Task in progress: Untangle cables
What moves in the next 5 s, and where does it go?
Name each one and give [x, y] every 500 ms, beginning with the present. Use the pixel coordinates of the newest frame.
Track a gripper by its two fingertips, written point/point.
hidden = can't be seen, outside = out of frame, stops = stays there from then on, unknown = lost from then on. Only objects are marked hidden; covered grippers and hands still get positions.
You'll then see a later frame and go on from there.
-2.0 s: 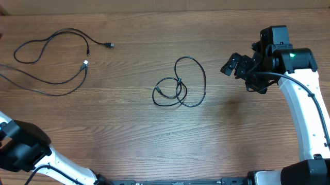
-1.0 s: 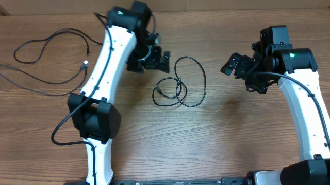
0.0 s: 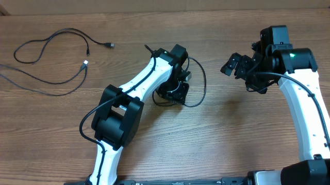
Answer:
black USB cable: [180, 85] [173, 60] [164, 55] [154, 79] [158, 90] [166, 96] [166, 97] [167, 98] [167, 98] [160, 89] [158, 88]
robot's left gripper: [176, 101]/[184, 103] [178, 67]/[178, 67] [158, 25]/[158, 25] [150, 45]/[150, 45] [157, 67]/[158, 67] [154, 75]/[166, 70] [136, 81]/[159, 71] [146, 93]/[162, 83] [150, 94]/[158, 88] [145, 77]/[145, 77] [142, 45]/[145, 44]

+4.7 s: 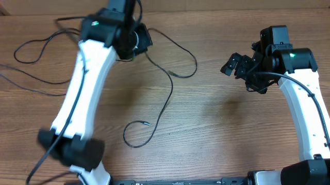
black USB cable: [157, 85] [158, 89] [159, 93] [158, 91] [156, 89] [150, 81] [129, 57] [123, 67] [101, 102] [88, 99] [66, 111]
robot's left gripper: [145, 46]/[145, 46] [144, 55]/[158, 50] [149, 80]/[162, 74] [149, 77]/[160, 70] [155, 78]/[155, 78] [147, 46]/[147, 46] [120, 22]/[121, 22] [114, 44]/[114, 44] [92, 60]/[92, 60] [62, 61]/[62, 61] [21, 84]/[21, 84]
robot's right gripper: [223, 71]/[246, 83] [223, 71]/[246, 83] [223, 71]/[246, 83] [223, 71]/[246, 83] [223, 71]/[246, 83] [223, 71]/[246, 83] [223, 71]/[246, 83] [223, 71]/[246, 83] [223, 70]/[245, 83] [218, 70]/[239, 83] [218, 70]/[240, 83]

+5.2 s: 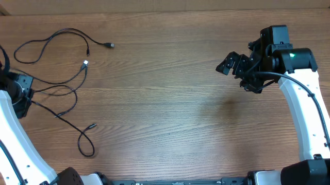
black USB cable: [62, 118] [57, 121] [59, 121] [66, 128] [67, 129] [67, 130] [66, 129] [62, 131] [57, 131] [52, 132] [49, 133]
robot's left gripper: [27, 101]/[27, 100] [17, 113]/[17, 113] [19, 116]/[19, 116] [29, 123]/[29, 123] [28, 127]/[28, 126] [29, 127]/[29, 127] [28, 125]/[28, 125] [15, 126]/[15, 125] outside [3, 126]/[8, 117] [44, 93]/[52, 82]

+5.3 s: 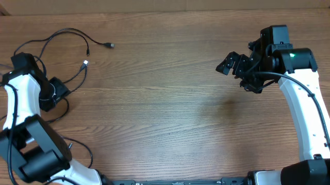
robot's left gripper: [56, 105]/[67, 95] [69, 108]/[69, 108] [53, 116]/[69, 103] [26, 100]/[47, 78] [38, 145]/[47, 119] [40, 150]/[47, 121] [58, 153]/[61, 129] [58, 138]/[58, 138] [60, 126]/[60, 126] [47, 117]/[52, 92] [115, 92]/[141, 89]

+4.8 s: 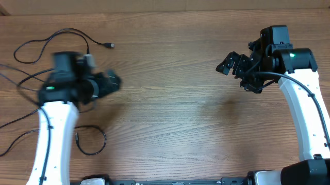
robot's left gripper: [97, 91]/[118, 80] [116, 95]/[142, 93] stops
robot's right gripper: [218, 70]/[240, 83] [217, 74]/[238, 87] [233, 103]/[258, 112] [234, 110]/[260, 119] [242, 103]/[271, 110] [236, 103]/[263, 102] [222, 108]/[246, 99] [226, 106]/[252, 98] [230, 106]/[254, 102] [231, 106]/[258, 101] [232, 105]/[259, 101]

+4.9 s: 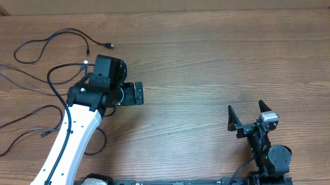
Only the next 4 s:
robot's left gripper: [116, 95]/[142, 93] [116, 95]/[142, 93] [116, 95]/[142, 93] [115, 95]/[141, 93] [112, 97]/[139, 95] [101, 120]/[128, 120] [100, 125]/[127, 126] [104, 113]/[131, 117] [106, 105]/[132, 110]

